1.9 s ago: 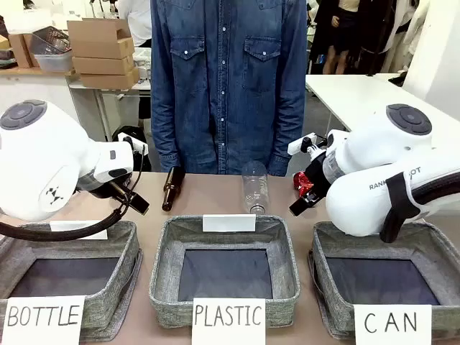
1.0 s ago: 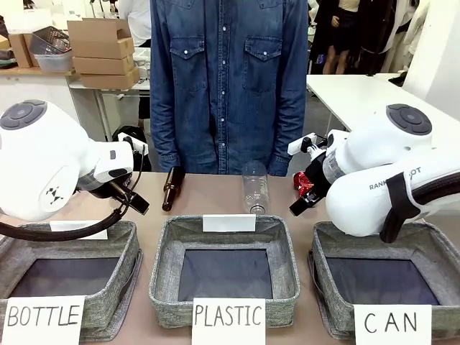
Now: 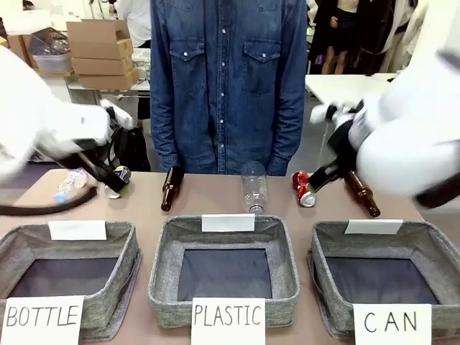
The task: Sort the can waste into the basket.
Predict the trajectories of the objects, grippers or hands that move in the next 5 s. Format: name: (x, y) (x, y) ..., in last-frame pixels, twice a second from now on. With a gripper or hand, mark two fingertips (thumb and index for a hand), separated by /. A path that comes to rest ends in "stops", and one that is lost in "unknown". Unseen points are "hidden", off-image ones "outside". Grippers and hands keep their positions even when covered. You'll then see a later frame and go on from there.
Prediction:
large clear plastic bottle: (255, 188) (255, 188) (255, 188) (255, 188) (255, 188) (255, 188) (256, 188) (250, 157) (240, 78) (218, 87) (197, 203)
hand on the right: outside outside outside outside outside (244, 139)/(246, 152) (242, 165)/(248, 173) (238, 141)/(257, 163) (247, 58)/(239, 89) (237, 67)/(219, 95) (212, 167)/(228, 189)
robot's left gripper: (126, 193)/(104, 174) (94, 172)/(77, 145) (63, 183)/(69, 168) outside/(30, 144) outside/(21, 123) outside/(22, 127) stops
robot's right gripper: (337, 178)/(311, 190) (360, 156)/(332, 170) (370, 184)/(353, 177) (425, 163)/(436, 116) (432, 151)/(440, 103) (421, 161)/(421, 117) (382, 163)/(358, 138) (429, 171)/(407, 144) (419, 171)/(398, 146) (398, 163)/(376, 140) (434, 166)/(411, 143)

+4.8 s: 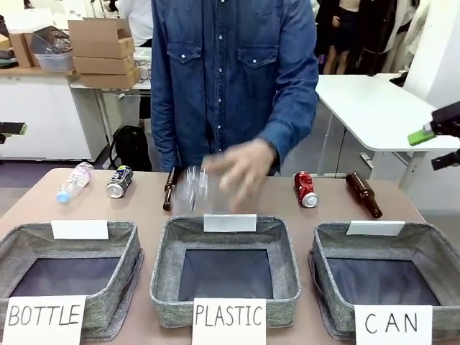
large clear plastic bottle: (193, 191) (204, 221) (215, 251) (222, 269) stops
small plastic bottle with blue cap: (74, 183) (74, 183) (74, 183) (74, 183) (74, 183) (74, 183) (74, 183) (74, 183) (96, 168) (150, 123) (200, 37)
crushed red can: (305, 189) (305, 189) (305, 189) (305, 189) (305, 189) (305, 189) (305, 189) (306, 189) (308, 188) (319, 186) (378, 192)
hand on the left: outside outside outside outside outside outside (192, 160)/(190, 170) (140, 172)/(126, 177) (110, 168)/(84, 172) (165, 120)/(138, 131) (216, 35)/(196, 37)
hand on the right: (205, 165)/(223, 189) (224, 169)/(237, 189) (242, 174)/(251, 189) (254, 177)/(259, 190) (253, 180)/(257, 192) (256, 181)/(261, 193) outside outside outside outside outside
robot's right gripper: (431, 165)/(409, 141) (417, 171)/(393, 151) (416, 167)/(394, 145) (390, 175)/(361, 158) (335, 184)/(306, 177) (326, 188)/(300, 183) (320, 188)/(294, 185) (311, 192)/(307, 192) (313, 191)/(302, 190) (314, 186)/(303, 185) (375, 186)/(367, 186)

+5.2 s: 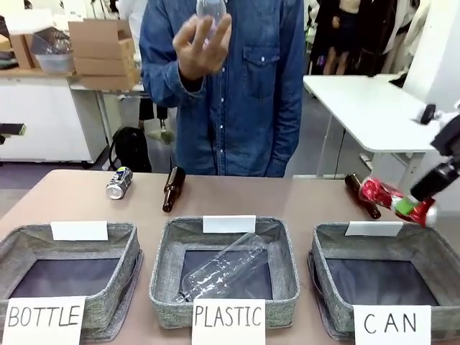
small plastic bottle with blue cap: (211, 18) (197, 111) (175, 261) (185, 268) (189, 270) stops
crushed red can: (397, 202) (413, 213) (389, 277) (393, 288) (395, 293) stops
brown glass bottle: (172, 187) (172, 187) hidden hidden (172, 187) (172, 187) (172, 187) (172, 187) (172, 187) (172, 187) (183, 144)
hand on the left: (229, 17)/(209, 18) (193, 97)/(203, 138) (194, 241)/(185, 264) (200, 221)/(193, 239) (207, 162)/(205, 172) (184, 168)/(181, 178) (172, 180)/(167, 191) outside (197, 147)/(198, 159) (190, 166)/(181, 176) (190, 135)/(186, 145)
robot's left gripper: outside/(21, 127) outside/(21, 127) outside/(21, 127) outside/(21, 127) outside/(21, 127) outside/(21, 127) outside/(21, 127) outside/(21, 127) outside/(21, 127) (31, 111)/(39, 136) (53, 128)/(49, 147)
robot's right gripper: (406, 207)/(401, 208) (419, 219)/(416, 223) (424, 214)/(417, 222) (422, 214)/(414, 223) (397, 201)/(398, 184) (399, 137)/(419, 91) (391, 159)/(405, 114) (394, 158)/(409, 114) stops

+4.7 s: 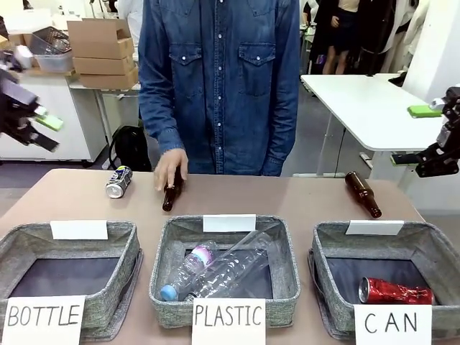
brown glass bottle: (172, 187) (190, 115) (208, 43) (164, 83) (95, 192) (59, 275) (51, 277) stops
hand on the left: (185, 178)/(170, 187) (193, 107)/(196, 118) (202, 36)/(221, 49) (167, 72)/(165, 93) (112, 176)/(91, 201) (78, 255)/(76, 277) (110, 187)/(96, 203) (160, 163)/(148, 175) (176, 178)/(170, 191) (171, 180)/(165, 191) (179, 179)/(173, 191)
hand on the right: outside outside outside outside outside (261, 179)/(265, 192) outside outside outside (248, 181)/(252, 193) (264, 169)/(269, 176)
robot's left gripper: (58, 127)/(54, 145) (15, 118)/(17, 141) (20, 124)/(22, 147) (32, 119)/(33, 140) outside outside outside outside (84, 119)/(70, 133) (128, 167)/(105, 167) (129, 177)/(105, 174)

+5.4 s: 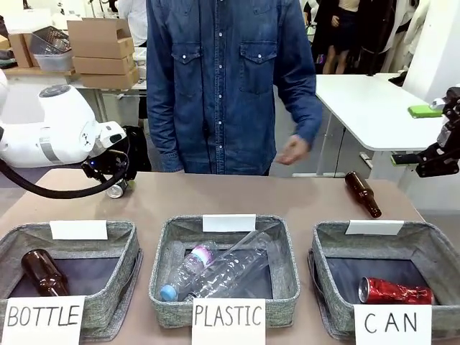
black and silver can: (119, 182) (119, 182) (114, 180) (82, 165) (32, 143) (7, 127) (21, 122) (35, 116) (49, 111) (63, 105) (77, 100)
brown glass bottle: (362, 193) (362, 193) (264, 94) (225, 48) (226, 38) (217, 46) (195, 83) (173, 119) (151, 156) (128, 193) (106, 229)
hand on the left: (185, 179)/(180, 191) (186, 179)/(181, 191) (186, 179)/(181, 191) (194, 137)/(195, 151) (207, 67)/(219, 85) (213, 34)/(229, 53) (206, 58)/(219, 76) (200, 81)/(209, 98) (193, 104)/(199, 120) (186, 128)/(189, 142) (180, 151)/(179, 165)
hand on the right: (277, 160)/(283, 163) (350, 194)/(374, 193) (268, 94)/(259, 105) (236, 47)/(215, 66) (239, 35)/(217, 61) (241, 37)/(222, 66) (243, 60)/(227, 86) (245, 83)/(233, 106) (247, 106)/(239, 127) (249, 129)/(245, 147) (251, 152)/(250, 167)
robot's left gripper: (128, 184)/(104, 182) (126, 183)/(109, 181) (121, 184)/(111, 182) (105, 168)/(95, 167) (32, 141)/(25, 141) outside outside outside outside outside (23, 152)/(33, 159)

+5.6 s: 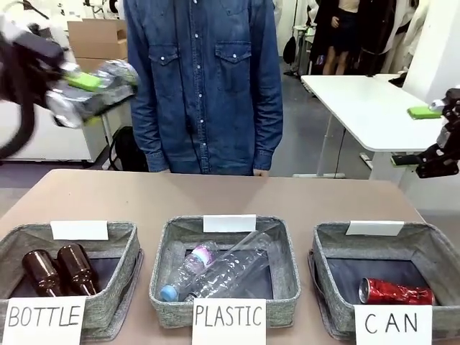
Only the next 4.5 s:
crushed red can: (395, 293) (395, 293) (395, 293) (395, 293) (395, 293) (395, 293) (398, 291) (409, 285) stops
black and silver can: (93, 93) (163, 124) (232, 154) (294, 182) (346, 209) (397, 235) (394, 244) (367, 295) (372, 287) (372, 285)
robot's left gripper: (101, 88)/(109, 110) (244, 145)/(241, 157) (236, 134)/(233, 147) (346, 210)/(337, 202) (413, 236)/(407, 218) (396, 248)/(392, 232) (398, 252)/(388, 220) (399, 247)/(386, 210) (369, 208)/(353, 186) (208, 138)/(201, 153)
robot's right gripper: (394, 159)/(409, 115) (394, 159)/(409, 115) (394, 159)/(409, 115) (435, 178)/(443, 135) outside outside outside outside outside (404, 158)/(404, 110)

